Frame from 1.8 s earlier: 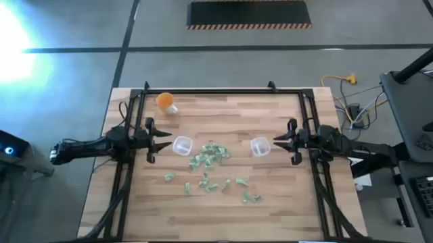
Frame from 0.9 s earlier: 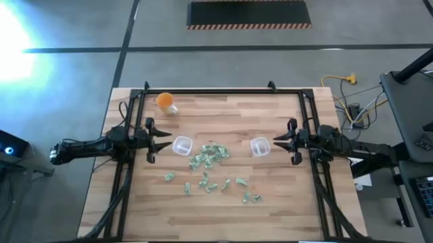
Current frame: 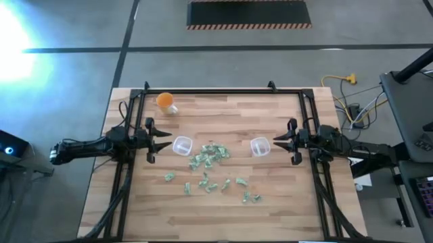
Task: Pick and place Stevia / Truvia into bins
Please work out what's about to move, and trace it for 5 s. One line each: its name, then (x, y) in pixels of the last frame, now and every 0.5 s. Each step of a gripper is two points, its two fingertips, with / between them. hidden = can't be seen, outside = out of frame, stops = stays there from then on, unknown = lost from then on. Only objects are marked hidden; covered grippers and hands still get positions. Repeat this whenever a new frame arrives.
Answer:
robot's left gripper: (172, 136)/(172, 143) (172, 136)/(172, 143) (172, 136)/(172, 143) (170, 133)/(170, 139) (164, 126)/(164, 133) (163, 133)/(161, 140) (171, 138)/(168, 145) (196, 154)/(193, 161) (204, 162)/(203, 169) (185, 171)/(186, 178) (171, 172)/(173, 178)
robot's right gripper: (273, 143)/(273, 140) (273, 143)/(273, 140) (274, 142)/(273, 140) (280, 137)/(280, 134) (286, 148)/(284, 145) (277, 152)/(276, 148) (262, 158)/(261, 155) (258, 160)/(257, 157) stops

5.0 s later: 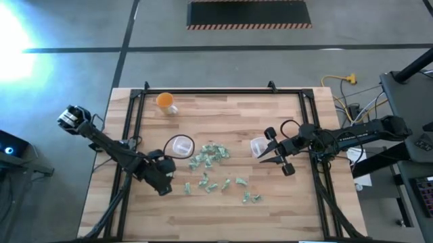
robot's left gripper: (171, 172)/(173, 178) (170, 170)/(172, 176) (173, 173)/(175, 179) (174, 180)/(175, 182) (177, 183)/(177, 183) (182, 157)/(182, 157) (178, 141)/(178, 141) (182, 142)/(183, 144) (186, 137)/(188, 142) stops
robot's right gripper: (259, 161)/(257, 158) (259, 161)/(257, 158) (259, 161)/(257, 158) (259, 161)/(257, 158) (259, 161)/(257, 158) (259, 161)/(257, 158) (259, 161)/(257, 158) (259, 162)/(257, 159) (248, 162)/(247, 159) (230, 163)/(230, 160) (226, 161)/(225, 158)

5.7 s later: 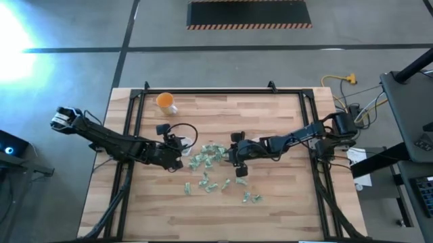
robot's right gripper: (224, 160)/(224, 154) (222, 162)/(221, 156) (222, 158)/(221, 153) (222, 157)/(222, 152) (222, 156)/(221, 152) (219, 156)/(219, 152) (221, 152)/(221, 152) (221, 152)/(221, 152) (223, 156)/(222, 152) (221, 156)/(220, 150) (220, 151)/(220, 149)

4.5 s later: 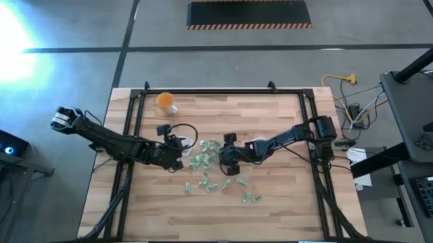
green sweetener packet: hidden hidden hidden hidden (225, 148) (225, 148) (225, 148) (225, 148) (228, 149) (247, 148) (259, 148)
robot's right gripper: (221, 156)/(220, 150) (220, 151)/(220, 149) (220, 149)/(220, 149) (220, 146)/(220, 146) (227, 146)/(227, 145) (229, 152)/(229, 145) (230, 154)/(230, 148) (230, 151)/(230, 151) (229, 150)/(229, 150) (251, 144)/(251, 144) (264, 146)/(264, 146)

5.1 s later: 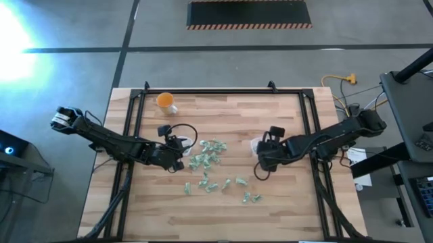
robot's left gripper: (187, 140)/(188, 145) (187, 142)/(189, 147) (189, 166)/(189, 171) (189, 186)/(188, 191) (188, 189)/(187, 194) (190, 184)/(189, 188) (193, 184)/(193, 184) (188, 152)/(188, 152) (180, 143)/(180, 143) (180, 142)/(181, 146) (182, 141)/(184, 147)
robot's right gripper: (265, 145)/(265, 145) (265, 146)/(266, 143) (260, 147)/(260, 144) (256, 151)/(257, 148) (256, 152)/(256, 148) (256, 151)/(256, 148) (256, 151)/(256, 148) (256, 151)/(256, 148) (256, 151)/(256, 148) (255, 151)/(255, 148) (245, 177)/(244, 174)

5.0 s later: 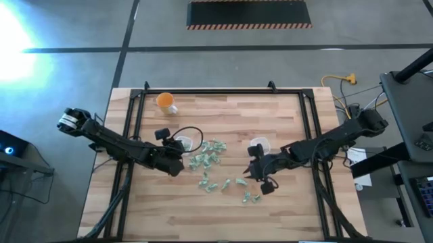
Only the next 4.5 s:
green sweetener packet: (242, 182) (242, 182) (242, 182) (242, 182) (241, 179) (241, 163) (257, 148) stops
robot's left gripper: (182, 141)/(184, 147) (183, 141)/(185, 147) (183, 142)/(185, 147) (183, 142)/(185, 147) (183, 142)/(185, 147) (182, 142)/(185, 147) (183, 142)/(186, 147) (183, 142)/(186, 147) (198, 171)/(197, 177) (201, 178)/(200, 184)
robot's right gripper: (245, 177)/(244, 174) (240, 185)/(239, 181) (241, 187)/(240, 181) (243, 186)/(242, 181) (241, 180)/(241, 179) (241, 158)/(241, 158) (259, 146)/(259, 146) (260, 146)/(261, 143) (258, 151)/(259, 146) (257, 151)/(258, 148)

